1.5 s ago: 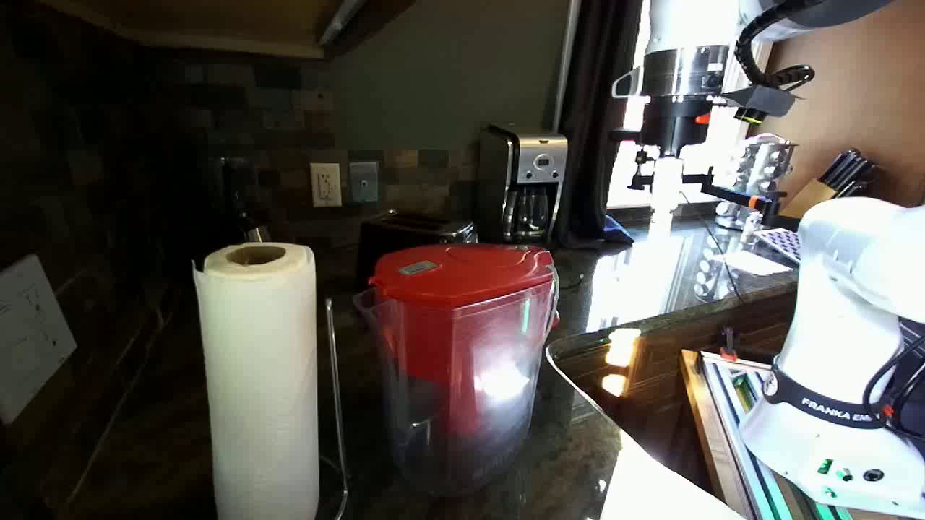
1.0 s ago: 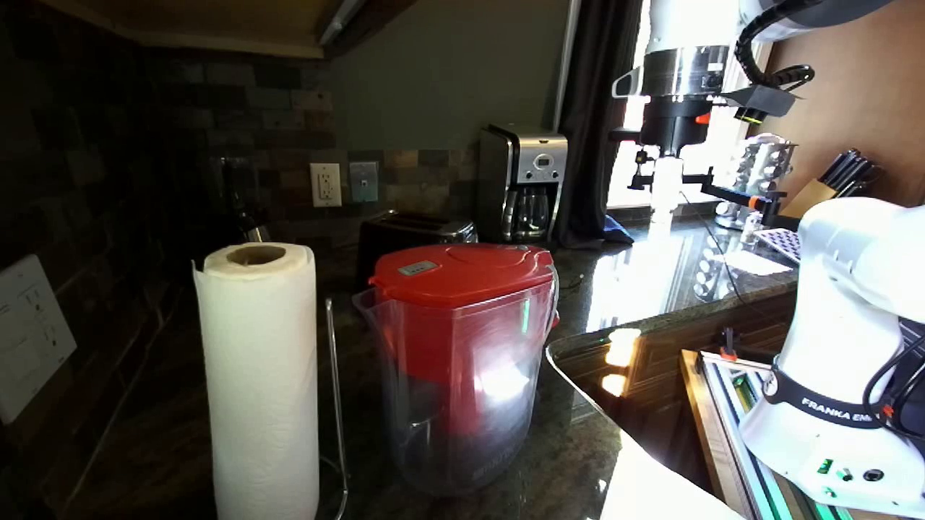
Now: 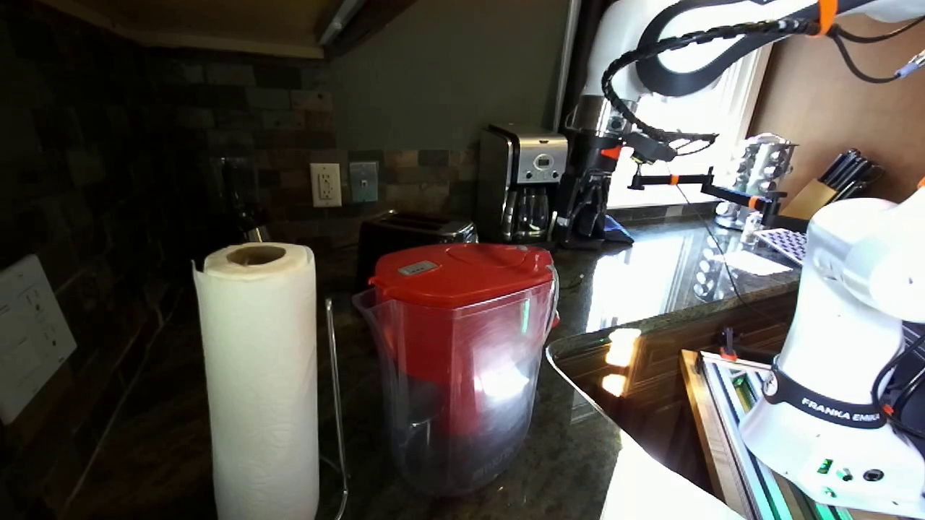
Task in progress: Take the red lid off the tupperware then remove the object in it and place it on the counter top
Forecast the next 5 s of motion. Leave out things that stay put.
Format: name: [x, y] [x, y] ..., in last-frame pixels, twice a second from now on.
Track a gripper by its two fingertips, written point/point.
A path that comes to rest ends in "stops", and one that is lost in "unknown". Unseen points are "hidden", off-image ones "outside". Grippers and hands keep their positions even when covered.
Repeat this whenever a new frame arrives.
gripper: [584, 232]/[563, 238] [562, 252]/[545, 261] [556, 255]/[540, 265] [538, 271]/[529, 279] [525, 275]/[520, 283] [518, 276]/[513, 284] [517, 282]/[512, 289] [515, 287]/[511, 293] [509, 289]/[508, 291] stops

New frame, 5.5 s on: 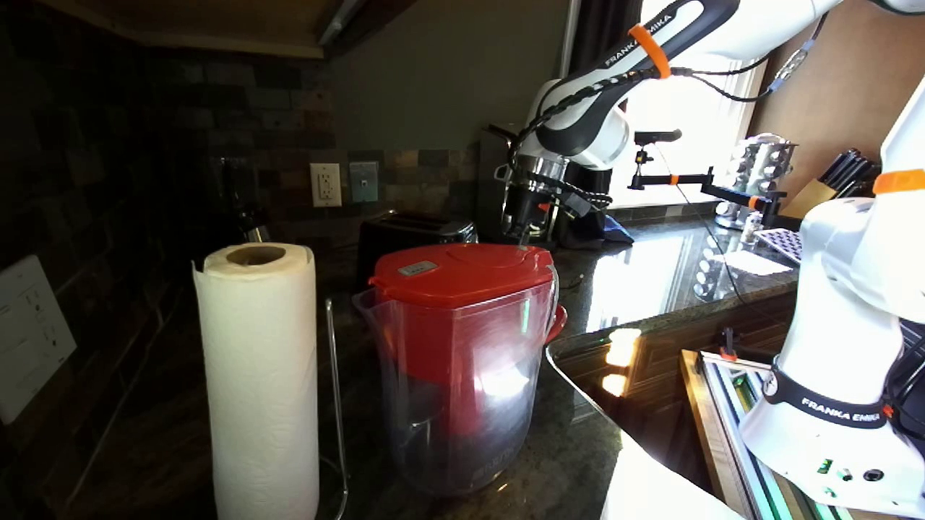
red tupperware lid: [523, 311] [523, 311] [523, 311] [523, 311] [523, 311] [522, 311] [518, 310] [515, 309] [514, 306] [513, 300] [529, 282]
gripper: [507, 282]/[504, 285] [528, 282]/[516, 286] [546, 292]/[526, 289] [555, 300]/[531, 293] [554, 303]/[532, 297] [554, 308]/[533, 302] [546, 309]/[539, 307] [544, 308]/[541, 307] [543, 304]/[540, 303] [541, 294]/[539, 293] [555, 276]/[553, 275]

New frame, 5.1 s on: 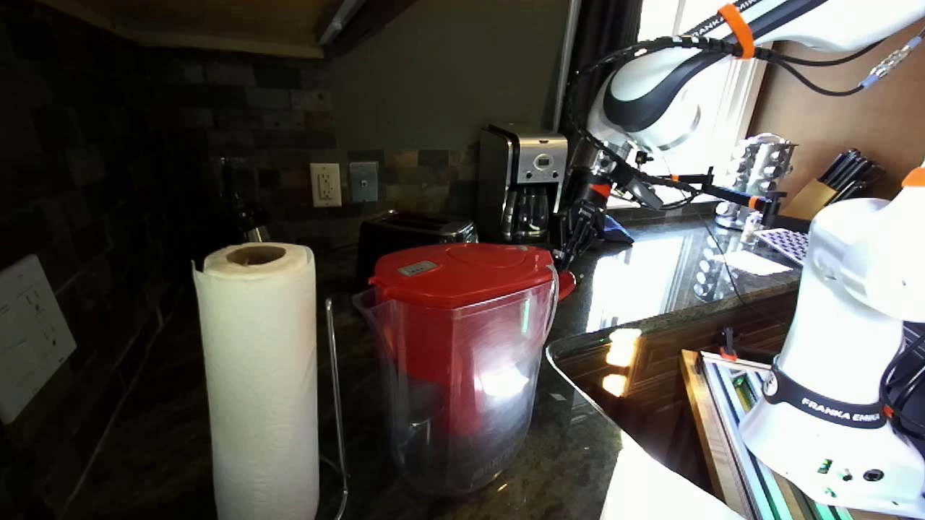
red tupperware lid: [532, 279] [541, 258] [546, 256] [551, 255] [554, 260] [555, 271] [552, 279] [552, 287] stops
gripper: [558, 273]/[556, 272] [571, 251]/[569, 250] [583, 238]/[580, 237] [588, 241]/[585, 240] [588, 258]/[585, 258] [588, 266]/[585, 266] [584, 273]/[581, 273] [586, 276]/[574, 276] [588, 267]/[559, 266] [579, 252]/[554, 254] [560, 252]/[546, 261]

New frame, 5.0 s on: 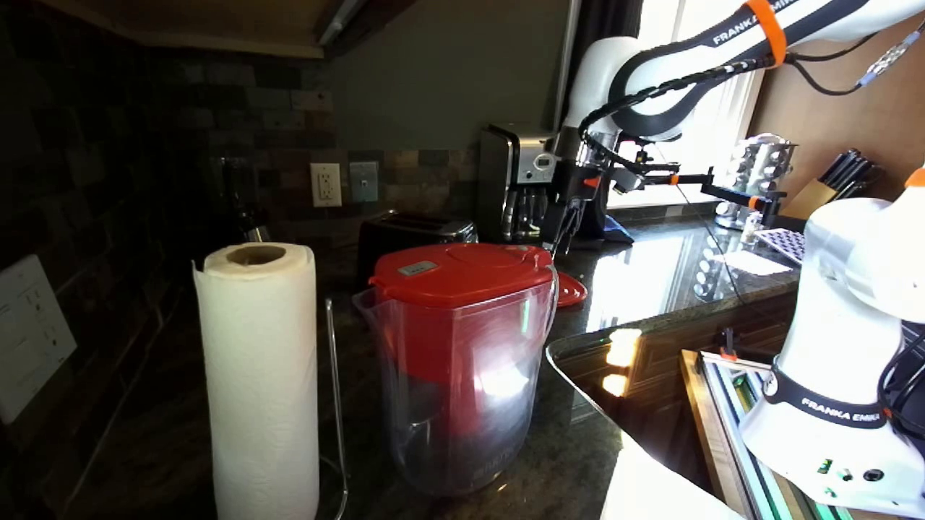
gripper: [560, 252]/[546, 261] [541, 270]/[535, 286] [520, 279]/[517, 297] [510, 292]/[508, 313] [502, 304]/[502, 326] [493, 312]/[493, 337] [491, 317]/[492, 343] [491, 322]/[492, 348] [487, 329]/[487, 342] [484, 333]/[484, 334] [483, 330]/[483, 330]

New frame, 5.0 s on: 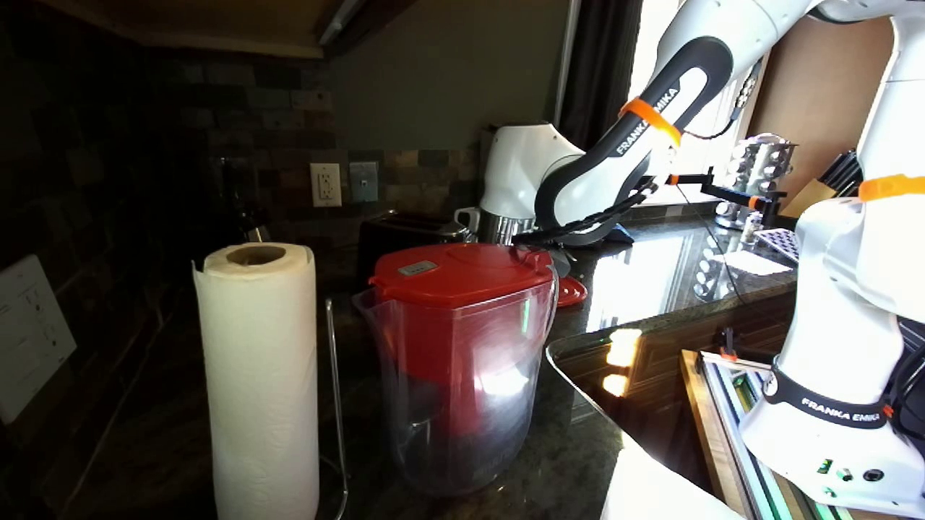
clear plastic food packet: hidden hidden hidden hidden [494, 244] [507, 243] [529, 241] [547, 251] [550, 277] [545, 304] [541, 317]
gripper: [483, 330]/[483, 330] [478, 315]/[478, 316] [478, 299]/[478, 300] [488, 282]/[488, 282] [499, 246]/[499, 246] [514, 215]/[514, 215] [527, 213]/[527, 213] [544, 229]/[544, 229] [547, 255]/[547, 255] [543, 285]/[543, 285] [539, 297]/[539, 297]

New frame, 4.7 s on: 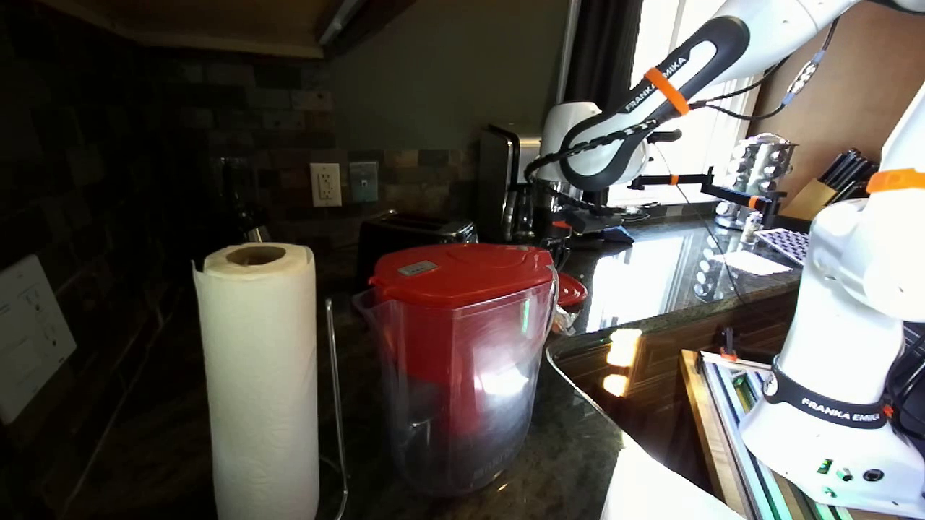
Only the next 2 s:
gripper: [541, 293]/[540, 293] [541, 297]/[535, 299] [545, 278]/[525, 284] [547, 238]/[524, 243] [557, 217]/[534, 219]

